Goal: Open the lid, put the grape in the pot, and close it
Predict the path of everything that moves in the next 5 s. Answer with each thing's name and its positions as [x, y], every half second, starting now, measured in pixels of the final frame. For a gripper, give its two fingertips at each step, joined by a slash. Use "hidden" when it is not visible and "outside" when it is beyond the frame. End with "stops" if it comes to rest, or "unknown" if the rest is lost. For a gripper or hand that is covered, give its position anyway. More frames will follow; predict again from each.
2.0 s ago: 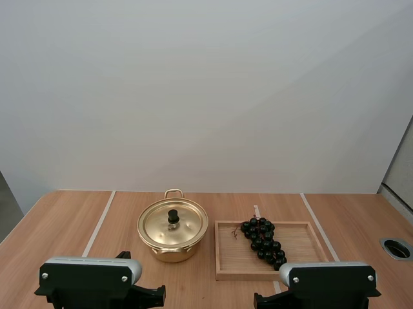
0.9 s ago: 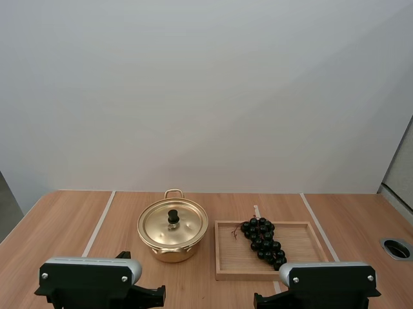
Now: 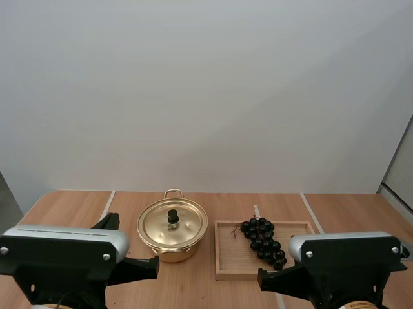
golden pot lid with black knob: [173, 223] [173, 223] [173, 223] [173, 223] [173, 223] [173, 223] [173, 223] [173, 223] [173, 223] [173, 221] [170, 167]
robot's left gripper: [114, 222]/[114, 222] [88, 173]/[88, 173] [68, 187]/[123, 190] [85, 193]/[136, 204] [140, 175]/[171, 192] [168, 203]/[190, 217] [165, 204]/[185, 218] [168, 206]/[183, 217] [166, 206]/[186, 219] [172, 216]/[180, 222] [170, 166]/[178, 172]
robot's right gripper: [295, 246]/[295, 246] [310, 206]/[310, 206] [285, 211]/[332, 209] [273, 231]/[318, 224] [264, 216]/[304, 209] [262, 221]/[302, 214] [262, 222]/[302, 215] [260, 222]/[299, 216] [259, 224]/[298, 218] [259, 224]/[298, 218] [259, 218]/[297, 212]

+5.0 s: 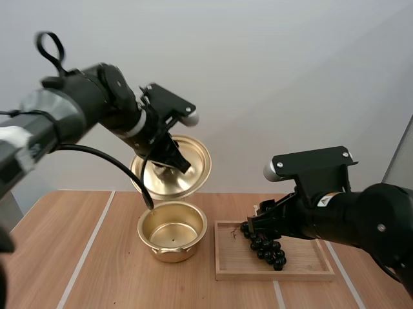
golden pot lid with black knob: [170, 167] [151, 70] [151, 70] [151, 72] [141, 48] [124, 11] [118, 6] [117, 6] [114, 6] [109, 6] [108, 6]
bunch of dark grapes: [263, 241] [263, 241] [263, 241] [262, 240] [246, 205] [206, 177] [176, 193] [172, 211] [169, 225] [168, 231] [168, 232]
robot's left gripper: [170, 166]/[178, 172] [145, 61]/[159, 73] [139, 57]/[155, 70] [140, 60]/[155, 74] [133, 44]/[150, 58] outside outside outside outside outside outside
robot's right gripper: [259, 218]/[297, 212] [251, 232]/[282, 227] [250, 244]/[278, 239] [252, 250]/[266, 246] [249, 202]/[263, 200] [196, 180]/[210, 174] [164, 207]/[177, 201] [166, 229]/[177, 222] [162, 237]/[184, 222] [156, 193]/[182, 179] [163, 186]/[173, 181]

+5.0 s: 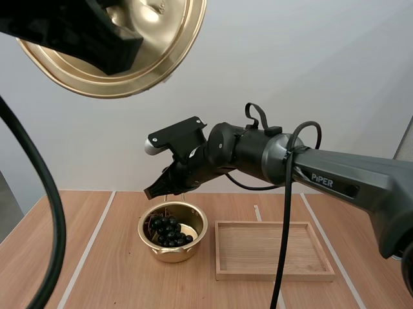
golden pot lid with black knob: [108, 6] [97, 5] [110, 29] [152, 126] [168, 196] [173, 209] [172, 218] [172, 222] stops
robot's left gripper: outside outside [99, 5]/[119, 19] [151, 114]/[162, 121] [168, 187]/[175, 194] [175, 203]/[182, 209] [173, 210]/[180, 217] [172, 212]/[178, 219] [168, 211]/[185, 230] [171, 219]/[171, 220] [156, 206]/[156, 206]
robot's right gripper: [163, 186]/[173, 181] [182, 188]/[182, 188] [243, 205]/[243, 205] [298, 217]/[298, 217] [292, 231]/[292, 231] [283, 269]/[283, 269] [282, 270]/[283, 270] [280, 270]/[280, 270] [280, 270]/[280, 270] [282, 251]/[283, 251] [276, 243]/[276, 243]

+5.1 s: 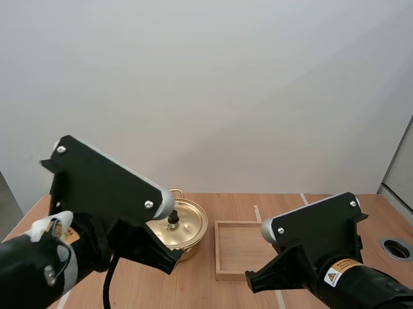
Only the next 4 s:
robot's left gripper: [151, 202]/[151, 202] [133, 201]/[133, 201] [132, 213]/[132, 213] [134, 241]/[134, 241] [124, 258]/[124, 258] stops
robot's right gripper: [275, 242]/[275, 242] [279, 231]/[279, 231] [280, 256]/[280, 256] [283, 263]/[283, 263] [280, 271]/[280, 271] stops

